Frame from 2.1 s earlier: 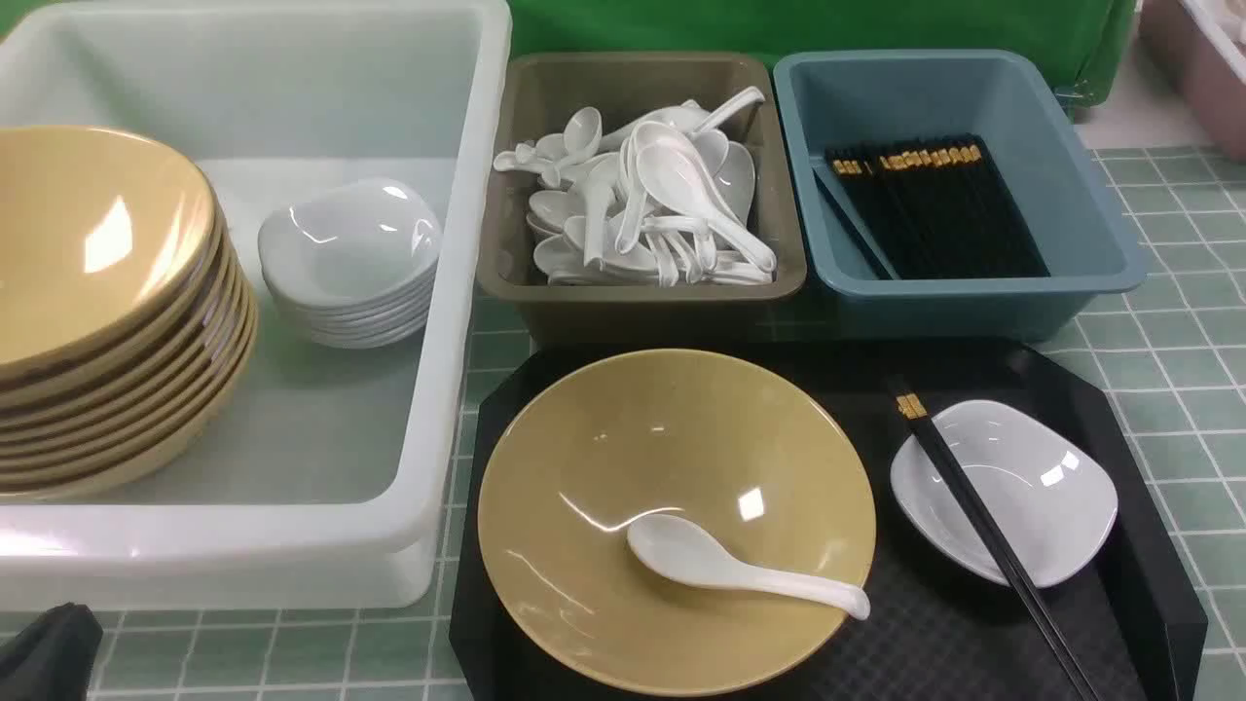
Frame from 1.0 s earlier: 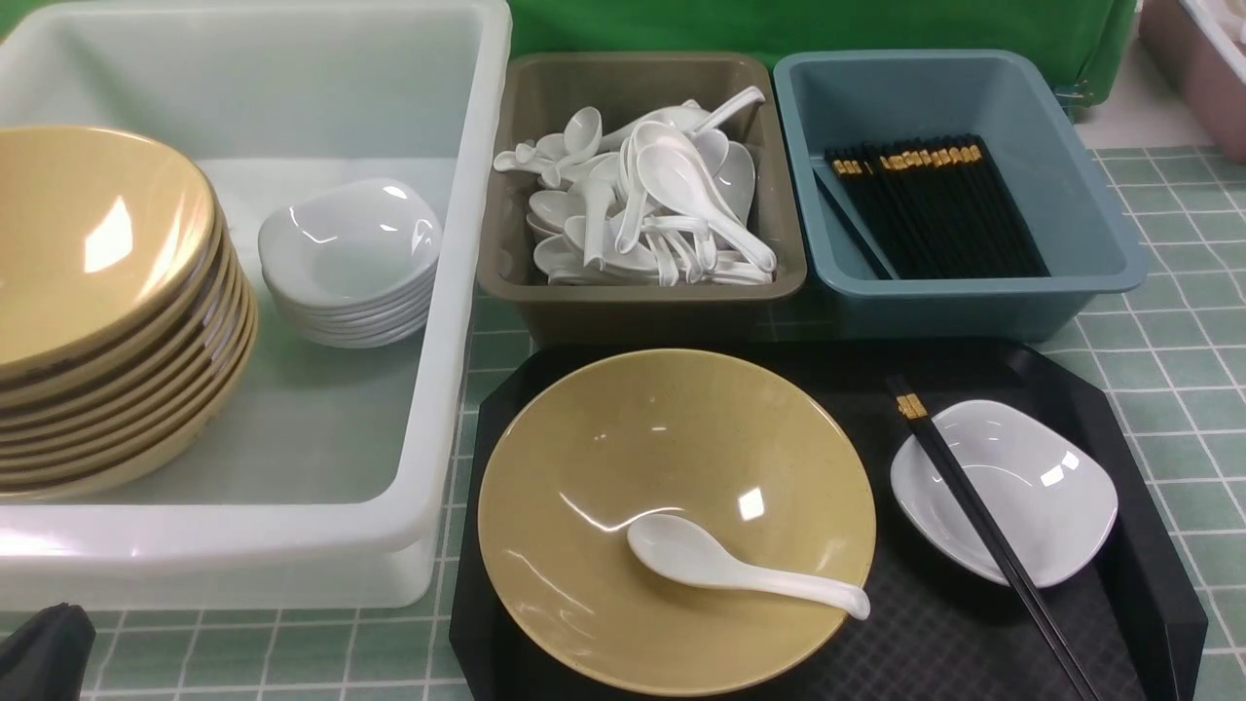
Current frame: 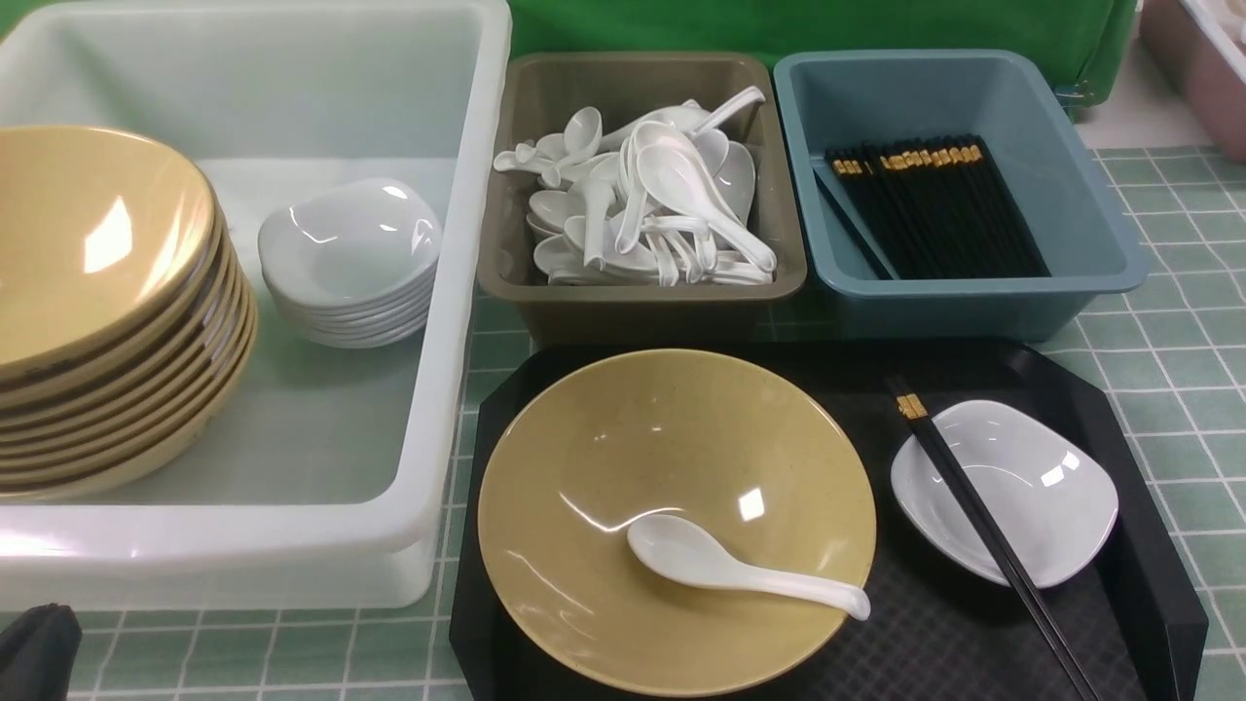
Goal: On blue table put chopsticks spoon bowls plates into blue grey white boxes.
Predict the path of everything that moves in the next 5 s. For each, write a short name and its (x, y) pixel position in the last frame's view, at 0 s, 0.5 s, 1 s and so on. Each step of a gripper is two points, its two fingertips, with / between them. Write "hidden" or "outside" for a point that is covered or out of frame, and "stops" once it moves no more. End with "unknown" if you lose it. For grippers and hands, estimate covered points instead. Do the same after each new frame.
black chopsticks with gold bands: (997, 541) (997, 541) (997, 541) (997, 541) (997, 541) (997, 541) (1005, 496) (995, 323) (940, 98) (860, 218) (860, 218)
robot's left gripper: (57, 629)/(57, 629) (69, 556)/(69, 556) outside (97, 359)/(97, 359) (540, 534)/(540, 534) (543, 568)/(544, 568) (544, 573)/(544, 573) (613, 436)/(613, 436) (684, 41)/(684, 42) (484, 268)/(484, 268) (380, 494)/(380, 494)
robot's right gripper: outside outside outside outside (1011, 460)/(1021, 454) (941, 510)/(996, 476) (957, 507)/(977, 495) (931, 226)/(954, 214) (925, 15)/(948, 14) (898, 133)/(961, 110) (708, 360)/(758, 303)

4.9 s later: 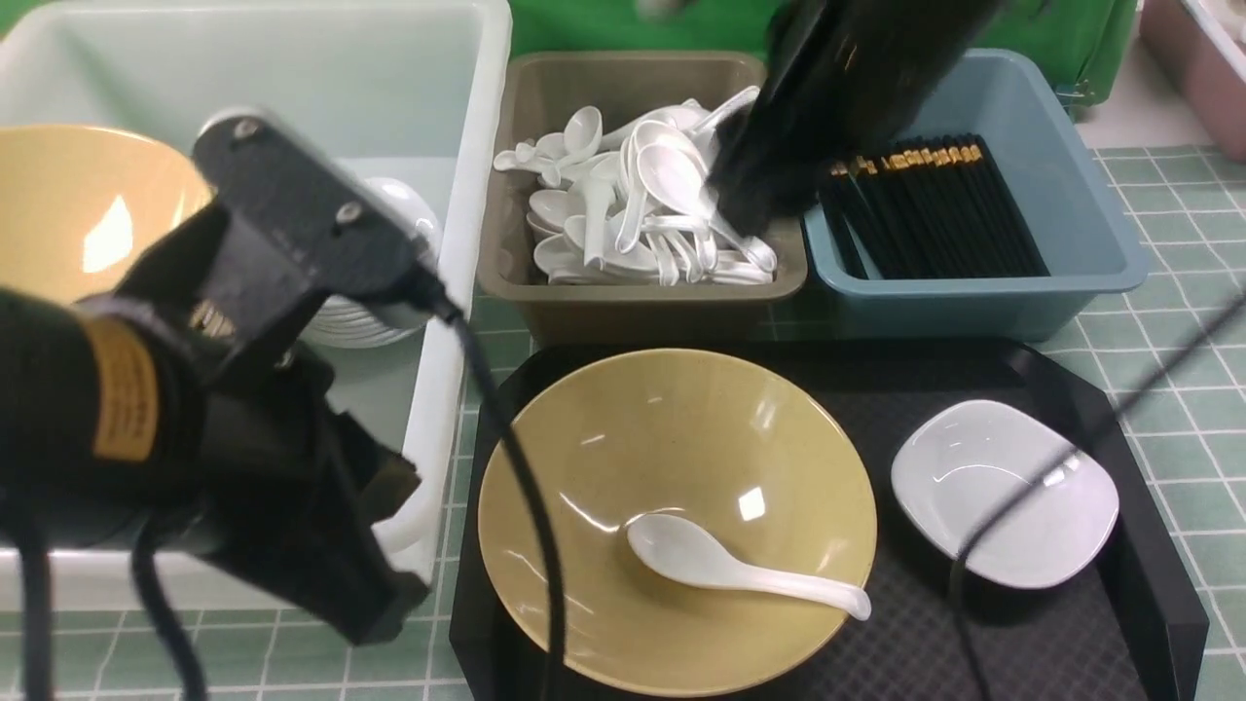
white soup spoon: (736, 565) (736, 565) (716, 507) (669, 366) (624, 230) (605, 175) hidden hidden hidden hidden (605, 175)
large tan bowl: (676, 522) (676, 522) (676, 522) (676, 522) (676, 522) (676, 522) (676, 522) (676, 522) (699, 503) (546, 350) (181, 123)
robot's left gripper: (391, 478)/(391, 478) (412, 488)/(412, 488) (483, 435)/(484, 435) (316, 283)/(316, 283) (366, 297)/(366, 297) (443, 280)/(443, 281) (584, 293)/(604, 308) (570, 368)/(618, 406) (627, 427)/(633, 431) (537, 207)/(538, 208) outside
robot's right gripper: (731, 235)/(789, 188) (750, 588)/(784, 520) (754, 607)/(767, 577) (677, 279)/(695, 259) (610, 77)/(651, 58) (709, 60)/(776, 16) (916, 299)/(923, 293) (1014, 443)/(1019, 437) (996, 413)/(1002, 407) (946, 210)/(952, 202) (720, 287)/(725, 278)

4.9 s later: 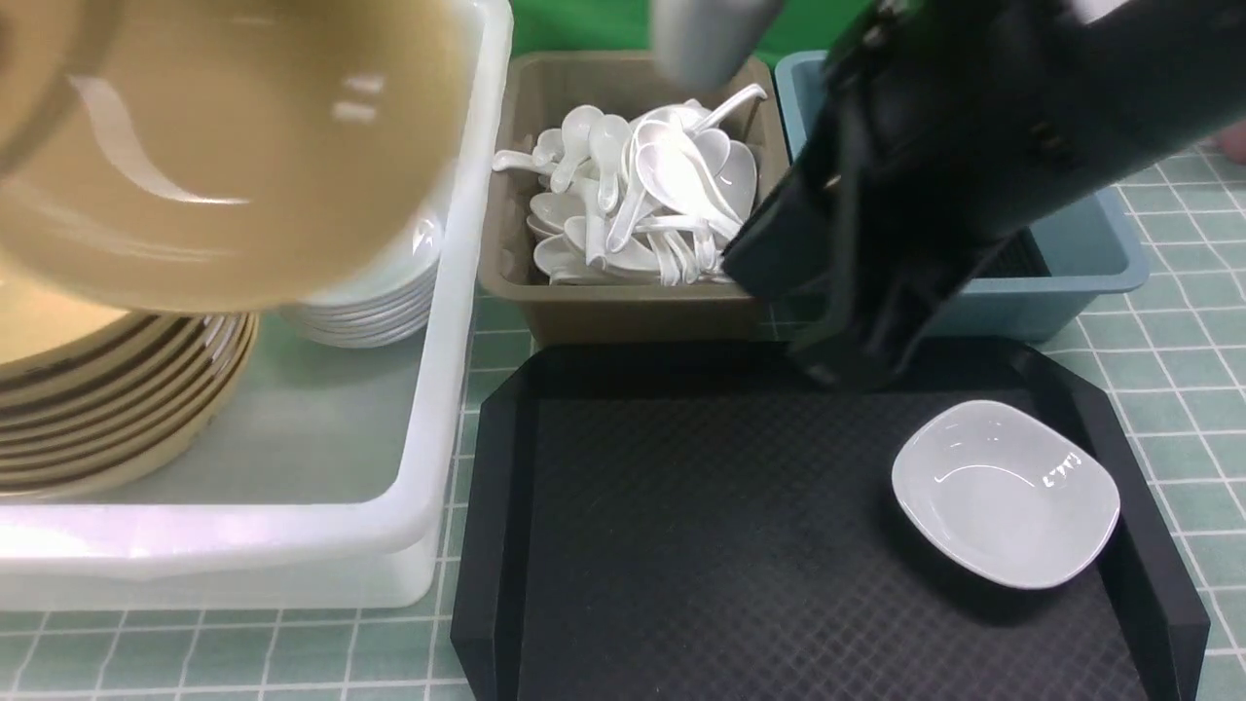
large tan bowl: (206, 109) (81, 179) (29, 219) stops
small white dish: (1005, 493) (1005, 493) (1005, 493) (1005, 493) (1005, 493) (1005, 493) (1014, 514) (697, 86) (334, 84) (323, 159) (345, 234)
robot's left gripper: outside outside outside outside (775, 357)/(858, 398) (899, 457)/(981, 496) (911, 411)/(913, 411) outside outside (297, 147)/(298, 147) (256, 109)/(308, 124)
robot's right gripper: (745, 275)/(750, 266) (714, 305)/(718, 296) (719, 311)/(723, 301) (804, 287)/(808, 277) (1166, 411)/(1174, 401) outside outside (884, 256)/(891, 247) (563, 342)/(568, 329) (595, 336)/(602, 320) (601, 336)/(608, 320)

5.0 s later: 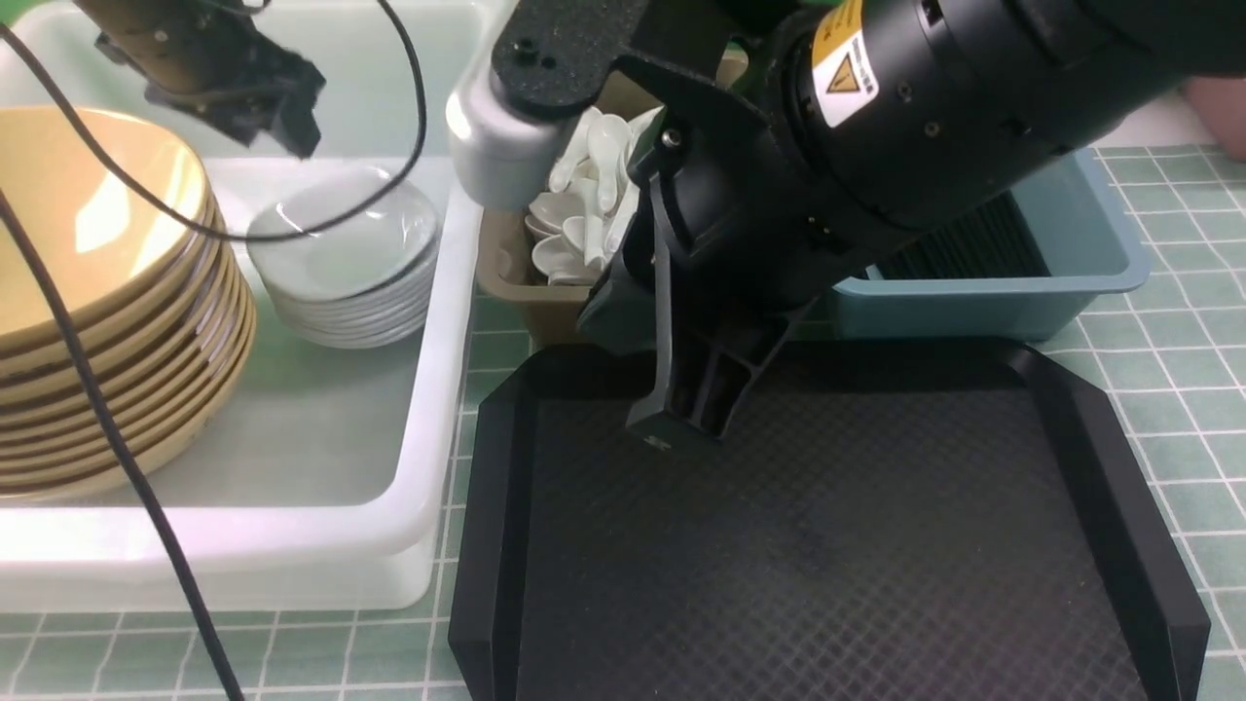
robot's left gripper: (262, 120)/(309, 133) outside outside outside outside outside outside outside outside outside (25, 576)/(25, 576)
robot's right gripper: (600, 335)/(607, 318) (708, 324)/(716, 306) (874, 419)/(883, 396) (1040, 391)/(1052, 362) (1091, 460)/(1103, 428) (1152, 400)/(1157, 392) outside outside stops

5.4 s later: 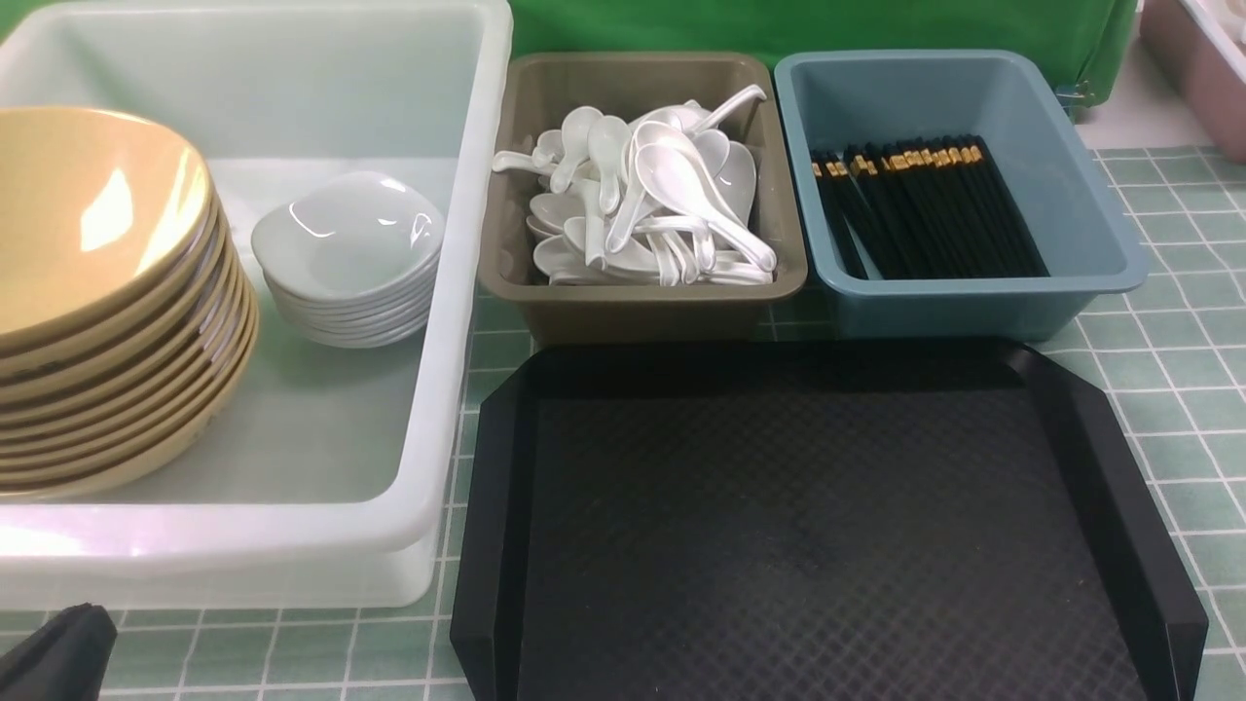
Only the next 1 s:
robot's left gripper: (94, 629)/(94, 629) (66, 629)/(67, 629) (66, 629)/(67, 629)

